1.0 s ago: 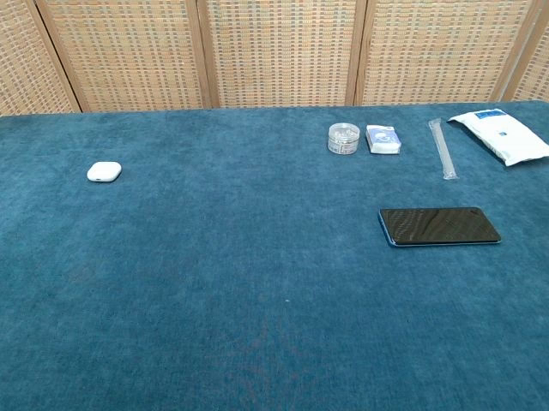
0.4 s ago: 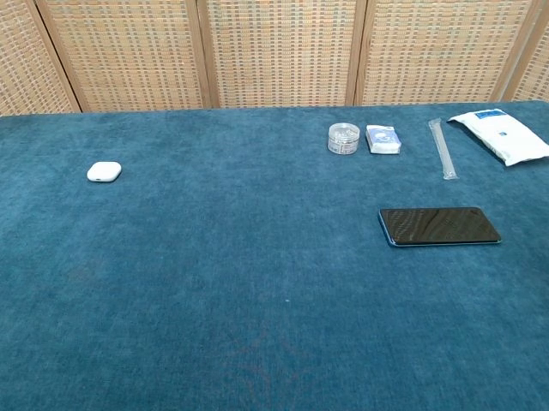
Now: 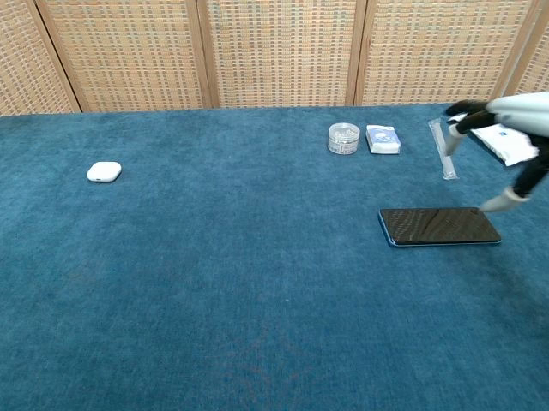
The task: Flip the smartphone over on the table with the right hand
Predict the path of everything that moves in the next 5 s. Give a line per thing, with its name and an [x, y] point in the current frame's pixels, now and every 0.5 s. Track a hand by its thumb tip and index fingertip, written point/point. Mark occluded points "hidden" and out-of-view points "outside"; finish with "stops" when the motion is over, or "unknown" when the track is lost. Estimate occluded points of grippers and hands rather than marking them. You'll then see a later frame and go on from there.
blue smartphone: [439, 226] [439, 226] [439, 226] [439, 226] [438, 226] [429, 222] [398, 212] [362, 194] [377, 194] [408, 230] [408, 232]
five-fingered robot hand: [481, 208]/[448, 153] [419, 235]/[392, 187] [416, 245]/[392, 199] [414, 249]/[390, 205] [413, 250]/[392, 208] [403, 246]/[382, 203] [377, 228]/[358, 184] [361, 199]/[344, 149] [395, 191]/[379, 145] [491, 175]/[464, 100] [547, 141]/[519, 69]

